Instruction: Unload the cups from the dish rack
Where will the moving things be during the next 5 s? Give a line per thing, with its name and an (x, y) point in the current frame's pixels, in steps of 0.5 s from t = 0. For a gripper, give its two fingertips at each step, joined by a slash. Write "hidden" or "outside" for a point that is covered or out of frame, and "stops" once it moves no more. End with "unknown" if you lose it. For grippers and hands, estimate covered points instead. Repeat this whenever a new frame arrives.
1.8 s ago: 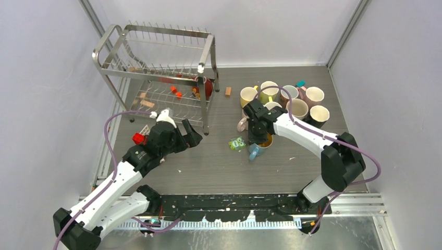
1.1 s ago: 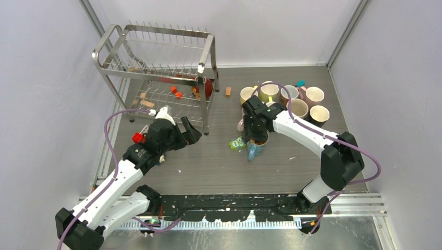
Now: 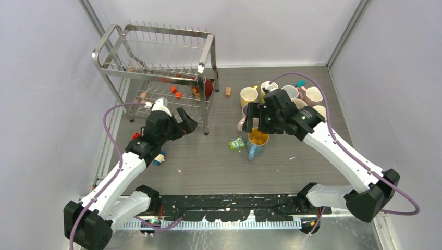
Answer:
red floral mug: (203, 88) (203, 88) (203, 88) (203, 88) (203, 88) (203, 88) (202, 88) (197, 89) (191, 91) hidden hidden
robot's left gripper: (179, 129)/(195, 123) (176, 114)/(193, 108) (177, 106)/(192, 103) (179, 91)/(192, 90) (178, 84)/(191, 81) (189, 80)/(204, 77) (191, 83)/(208, 80) (186, 85)/(204, 81) (175, 96)/(192, 88) (168, 102)/(186, 95) (171, 91)/(189, 87)
robot's right gripper: (244, 128)/(264, 129) (248, 126)/(268, 127) (249, 128)/(269, 129) (249, 128)/(270, 129) (249, 128)/(270, 129) (250, 129)/(270, 131) (251, 130)/(271, 132) (251, 133)/(271, 135) (249, 134)/(269, 136) stops

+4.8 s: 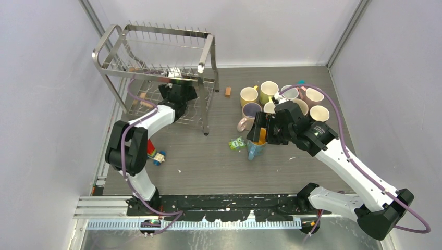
robot's left gripper: (171, 96)/(189, 90) (172, 85)/(190, 82) (172, 82)/(188, 79) (168, 89)/(183, 84) (172, 95)/(182, 91) (166, 98)/(180, 93) (159, 89)/(175, 83) (166, 84)/(181, 81) (172, 86)/(186, 81) (180, 92)/(195, 84) (179, 98)/(195, 89)
robot's right gripper: (248, 136)/(268, 138) (250, 139)/(270, 141) (249, 140)/(269, 142) (249, 142)/(269, 144) (248, 144)/(268, 145) (249, 145)/(268, 147) (249, 146)/(269, 148) (250, 147)/(270, 149) stops

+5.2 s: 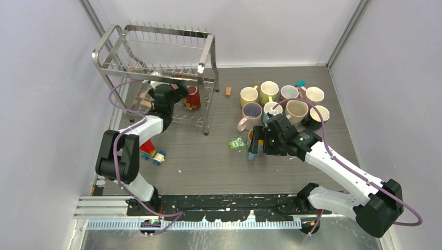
robot's left gripper: (169, 94)/(185, 85) (173, 83)/(187, 78) (183, 78)/(194, 76) (186, 85)/(197, 83) (185, 86)/(195, 85) (183, 88)/(193, 87) (184, 81)/(194, 80) (186, 90)/(196, 89) (186, 96)/(196, 94) (185, 101)/(194, 99) (183, 102)/(192, 102)

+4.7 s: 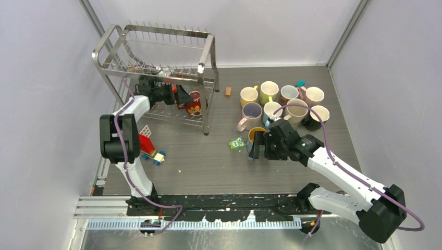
red floral mug: (193, 104) (191, 105) (191, 106) (192, 106) (190, 106) (182, 104) (178, 105) (175, 113) (184, 127) (202, 140) (216, 137)
robot's left gripper: (184, 101)/(193, 100) (182, 105)/(191, 104) (180, 112)/(187, 112) (183, 117)/(189, 117) (185, 116)/(187, 116) (179, 118)/(182, 118) (175, 119)/(178, 119) (172, 127)/(175, 127) (177, 142)/(180, 142) (196, 155)/(199, 154) (216, 154)/(218, 153)
robot's right gripper: (250, 155)/(269, 156) (250, 156)/(269, 157) (250, 155)/(268, 156) (250, 155)/(268, 156) (250, 155)/(268, 156) (249, 155)/(267, 156) (248, 154)/(266, 156) (245, 152)/(263, 154) (240, 144)/(257, 148) (232, 139)/(247, 144) (225, 136)/(238, 143)

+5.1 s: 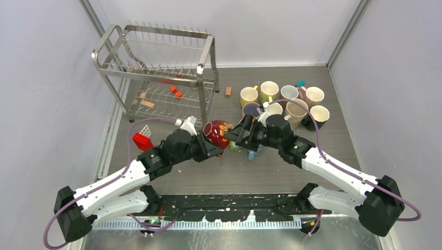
red floral mug: (219, 135) (223, 132) (227, 129) (230, 130) (233, 131) (235, 133) (249, 133) (277, 141) (294, 147) (290, 147) (287, 146)
robot's left gripper: (219, 151)/(222, 150) (227, 148)/(229, 147) (232, 145)/(233, 143) (234, 145)/(235, 143) (234, 144)/(235, 139) (232, 146)/(235, 138) (227, 140)/(235, 135) (225, 138)/(237, 137) (225, 137)/(236, 138) stops
robot's right gripper: (224, 136)/(236, 143) (222, 130)/(228, 134) (225, 130)/(228, 131) (226, 129)/(228, 130) (227, 128)/(227, 128) (229, 129)/(230, 129) (239, 126)/(241, 126) (275, 130)/(276, 131) (282, 140)/(283, 141) (278, 139)/(280, 140) (276, 140)/(279, 142)

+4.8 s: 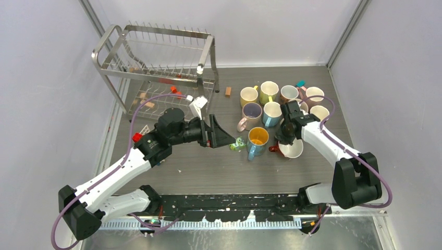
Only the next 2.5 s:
robot's left gripper: (224, 138)/(235, 140) (224, 138)/(235, 140) (223, 137)/(234, 139) (219, 133)/(231, 136) (199, 119)/(215, 122) (183, 117)/(202, 118)
robot's right gripper: (277, 140)/(279, 142) (275, 138)/(280, 141) (276, 135)/(283, 139) (275, 119)/(290, 129) (265, 102)/(281, 111) (261, 97)/(277, 105)

